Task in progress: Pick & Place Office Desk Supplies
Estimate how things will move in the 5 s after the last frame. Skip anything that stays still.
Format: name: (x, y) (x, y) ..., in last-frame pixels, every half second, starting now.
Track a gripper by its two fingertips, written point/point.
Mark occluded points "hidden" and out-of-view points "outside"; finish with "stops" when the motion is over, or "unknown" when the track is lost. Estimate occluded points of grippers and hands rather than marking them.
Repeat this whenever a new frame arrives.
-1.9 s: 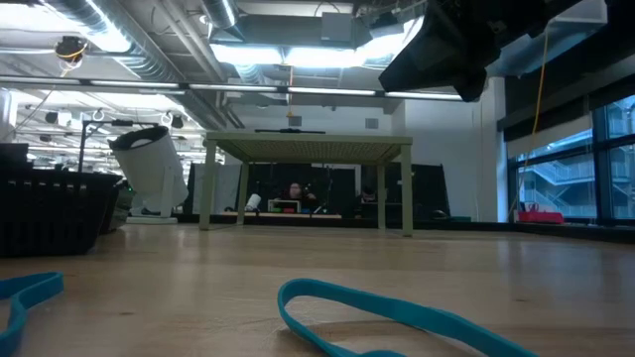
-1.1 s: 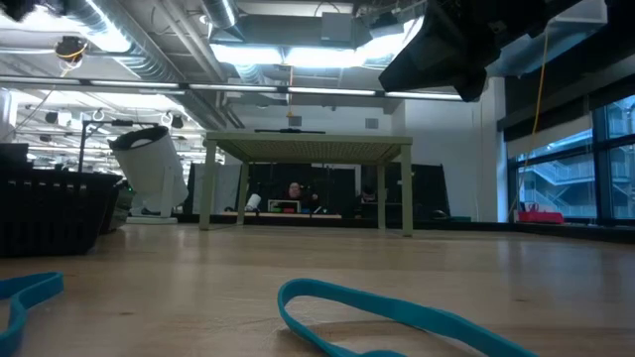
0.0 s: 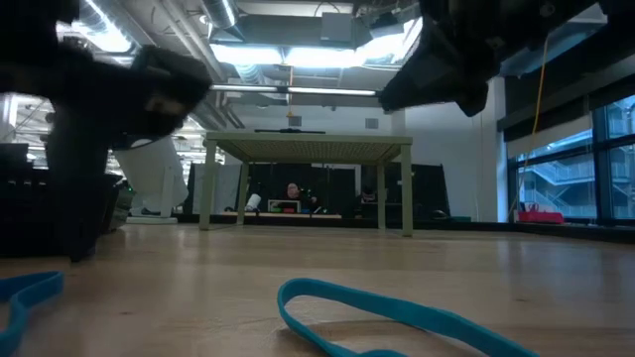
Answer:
teal rubber band: (18, 309) hidden (173, 18) (140, 18) hidden hidden hidden hidden hidden hidden hidden
robot's left gripper: (62, 251)/outside (3, 315)/outside (66, 129)/(65, 128) outside (92, 58)/(92, 56) (100, 56)/(92, 43) outside (300, 188)/(239, 170) (349, 296)/(258, 332) (329, 326)/(298, 341) (300, 173)/(299, 173)
robot's right gripper: (380, 98)/(383, 104) (378, 129)/(381, 134) (378, 106)/(380, 113) (379, 97)/(380, 106) stops

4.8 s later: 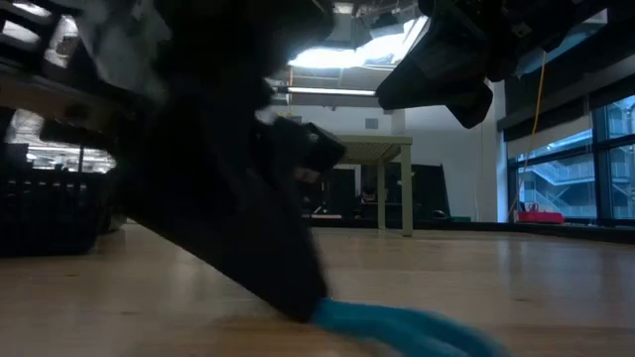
teal rubber band: (409, 332) hidden hidden hidden (60, 131) (9, 137) hidden hidden hidden hidden hidden
robot's left gripper: (301, 306)/(298, 306) (325, 11)/(325, 10) outside outside (37, 122)/(36, 122) (35, 122)/(25, 122) (8, 123)/outside (40, 120)/(28, 116) outside outside (70, 11)/outside
robot's right gripper: (379, 98)/(380, 106) (380, 100)/(381, 108) (380, 100)/(381, 108) (380, 100)/(381, 108) (380, 100)/(381, 108) (380, 100)/(381, 108) (387, 98)/(387, 107) (405, 92)/(402, 103) outside/(429, 12) (489, 14)/(480, 25) (510, 39)/(500, 49)

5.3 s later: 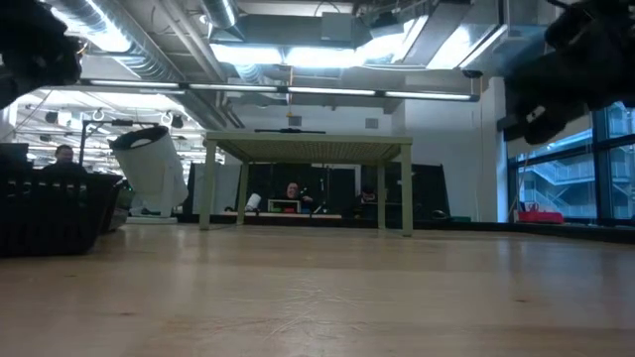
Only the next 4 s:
robot's left gripper: (74, 43)/(62, 27) (6, 5)/outside outside outside (85, 34)/(66, 18) (86, 58)/(69, 44) stops
robot's right gripper: (512, 73)/(504, 82) (518, 65)/(509, 73) (518, 64)/(509, 73) (518, 65)/(509, 73) (518, 65)/(509, 73) (513, 68)/(505, 76) (515, 89)/(507, 96) stops

